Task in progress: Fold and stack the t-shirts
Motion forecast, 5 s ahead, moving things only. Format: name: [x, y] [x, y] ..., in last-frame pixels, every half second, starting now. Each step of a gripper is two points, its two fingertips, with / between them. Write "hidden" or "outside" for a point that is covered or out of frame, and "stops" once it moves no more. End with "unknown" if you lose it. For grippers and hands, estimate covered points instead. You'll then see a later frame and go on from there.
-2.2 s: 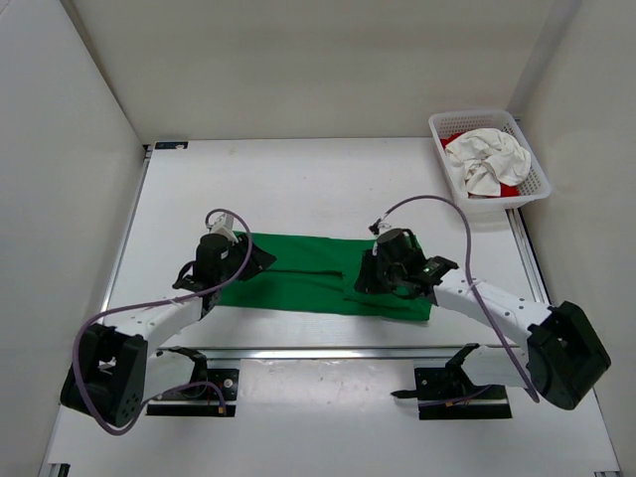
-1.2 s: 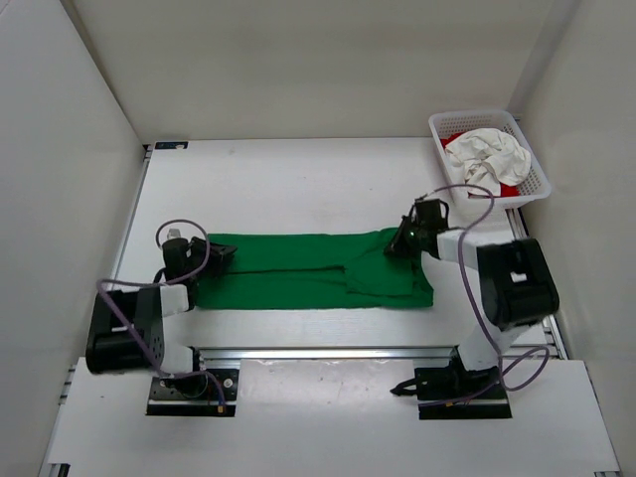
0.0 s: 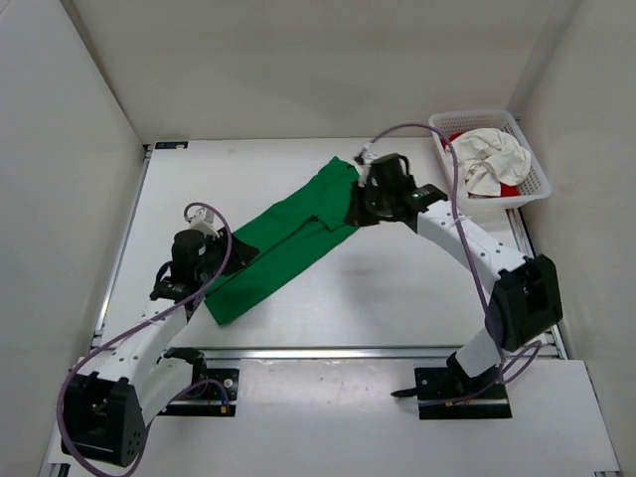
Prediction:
green t-shirt: [294, 237] [291, 237] [290, 230] [289, 227] [290, 227] [301, 229] [326, 235] [326, 235] [326, 241] [325, 245] [324, 221]
robot's left gripper: [250, 253]/[258, 249] [260, 262]/[268, 259] [263, 260]/[272, 257] [254, 257]/[263, 254] [253, 259]/[263, 256] [259, 266]/[269, 263] [258, 298]/[273, 296] [278, 308]/[294, 307] [291, 316]/[292, 316] [284, 321]/[285, 321] [283, 246]/[284, 245]
robot's right gripper: [349, 222]/[349, 222] [378, 229]/[378, 229] [364, 167]/[364, 167] [313, 259]/[320, 258] [287, 273]/[294, 273] [337, 271]/[338, 271] [370, 302]/[379, 303] [369, 319]/[373, 320] [372, 322]/[372, 322] [371, 332]/[371, 332] [367, 236]/[367, 236]

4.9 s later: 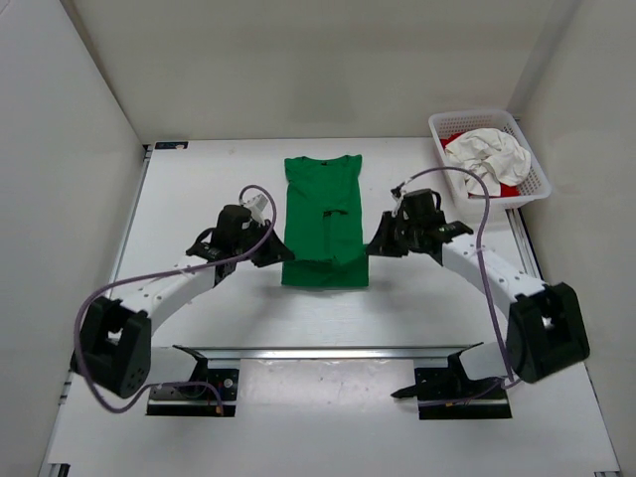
green t-shirt: [324, 223] [324, 216] [324, 214] [324, 214] [323, 218] [323, 223] [323, 224] [318, 260] [317, 242] [316, 226] [317, 219]
robot's left gripper: [291, 254]/[292, 254] [286, 229]/[287, 228] [279, 217]/[289, 211] [300, 234]/[309, 231] [286, 269]/[295, 265] [279, 277]/[291, 272] [289, 277]/[290, 277] [279, 321]/[279, 321] [272, 236]/[272, 236] [273, 196]/[277, 194] [249, 220]/[270, 206]
robot's right gripper: [367, 253]/[367, 253] [368, 228]/[368, 228] [366, 220]/[368, 220] [347, 219]/[347, 219] [354, 270]/[356, 271] [371, 274]/[379, 276] [367, 277]/[367, 277] [367, 324]/[367, 324] [363, 233]/[363, 233] [357, 189]/[359, 190] [359, 190]/[368, 193]

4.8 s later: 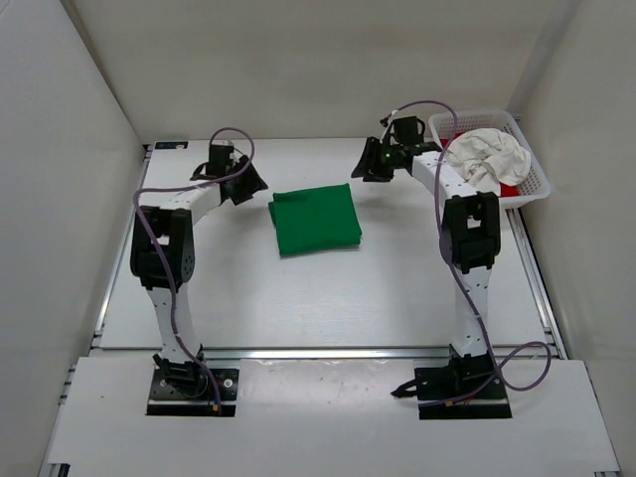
green t-shirt: [316, 220] [318, 217] [317, 196] [268, 187] [216, 179] [165, 171] [160, 170] stops
robot's left gripper: [251, 195]/[267, 185] [272, 235]/[288, 225] [289, 190]/[289, 190] [171, 198]/[171, 198] [171, 197]/[171, 197] [164, 202]/[172, 176] [209, 219]/[219, 201] [304, 258]/[320, 257] [285, 276]/[299, 275] [287, 280]/[302, 279] [285, 281]/[299, 279]
robot's right gripper: [354, 178]/[363, 181] [354, 208]/[362, 210] [353, 243]/[360, 244] [333, 285]/[339, 285] [334, 286]/[341, 286] [334, 286]/[345, 287] [362, 208]/[362, 208] [459, 152]/[474, 159] [449, 162]/[463, 168] [449, 165]/[467, 173] [459, 147]/[472, 154]

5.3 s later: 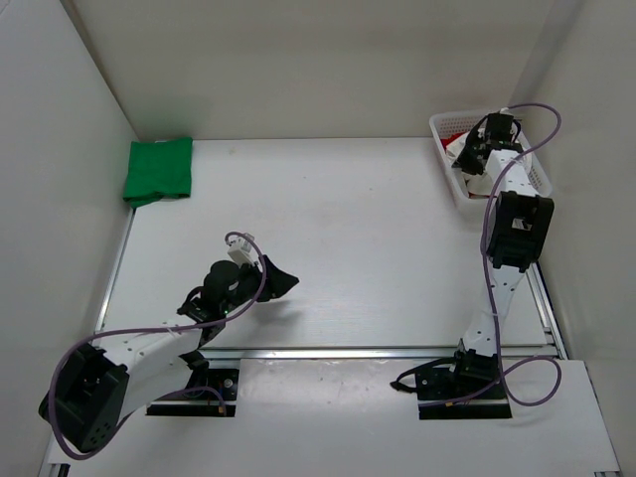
white t-shirt: [490, 161] [482, 135] [409, 159] [353, 224] [336, 268] [335, 266] [335, 266] [334, 264] [325, 247] [328, 215] [324, 211]
robot's left gripper: [283, 280]/[297, 278] [284, 276]/[298, 274] [255, 247]/[267, 241] [250, 245]/[262, 239] [273, 252]/[288, 248] [285, 235]/[302, 226] [301, 231]/[309, 223] [293, 206]/[294, 206] [244, 183]/[244, 183] [214, 201]/[214, 201] [217, 220]/[217, 220]
robot's right gripper: [456, 167]/[459, 169] [475, 119]/[475, 119] [459, 25]/[459, 25] [380, 116]/[380, 116] [352, 129]/[355, 130] [369, 242]/[371, 243] [375, 280]/[379, 281] [386, 291]/[401, 295] [381, 286]/[381, 286] [395, 151]/[403, 157] [391, 241]/[396, 244]

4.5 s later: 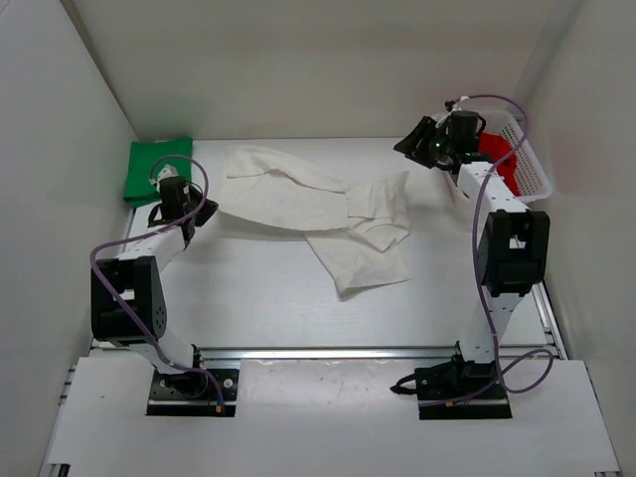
white t-shirt: [328, 212] [324, 211] [324, 212] [321, 210] [315, 213] [312, 221] [312, 221] [314, 221] [312, 227] stops
robot's left gripper: [214, 204]/[215, 204] [216, 220]/[217, 220] [222, 222]/[223, 222] [223, 221]/[223, 221] [222, 213]/[222, 213] [217, 214]/[217, 214] [218, 214]/[219, 214] [218, 239]/[218, 239] [220, 251]/[220, 251] [211, 262]/[211, 262] [216, 257]/[216, 257]
robot's right gripper: [396, 151]/[405, 156] [390, 247]/[397, 250] [384, 244]/[391, 248] [375, 238]/[375, 238] [290, 303]/[295, 303] [365, 254]/[367, 255] [382, 269]/[382, 269] [400, 189]/[412, 195] [375, 301]/[380, 301] [376, 313]/[388, 314] [371, 313]/[379, 313]

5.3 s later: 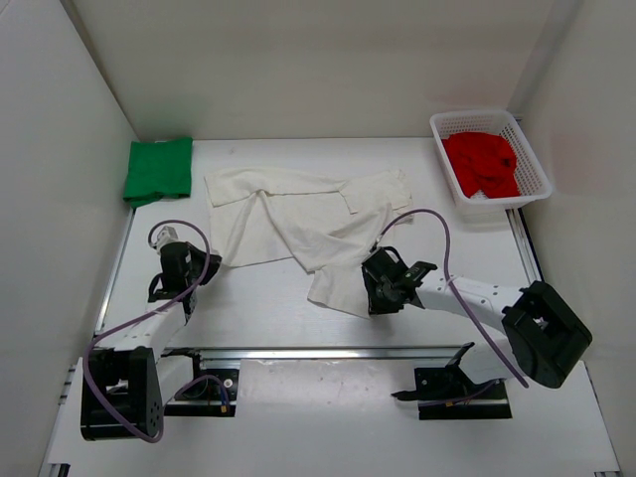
white t-shirt: [310, 229] [312, 229] [313, 207] [313, 177] [313, 145] [313, 114] [317, 157] [320, 198] [339, 199] [332, 207] [316, 107]
robot's left gripper: [218, 256]/[218, 256] [223, 254]/[223, 254] [204, 157]/[204, 157] [160, 111]/[161, 111] [216, 159]/[216, 159] [170, 54]/[170, 54] [186, 135]/[187, 135] [186, 184]/[186, 183] [121, 70]/[121, 70] [195, 121]/[195, 120] [161, 52]/[162, 51]
robot's right gripper: [372, 313]/[376, 313] [386, 300]/[386, 300] [414, 176]/[414, 176] [452, 59]/[452, 59] [417, 92]/[417, 92] [466, 10]/[466, 10] [447, 142]/[447, 142] [444, 183]/[444, 183] [516, 24]/[516, 24] [441, 52]/[441, 52] [482, 6]/[482, 6]

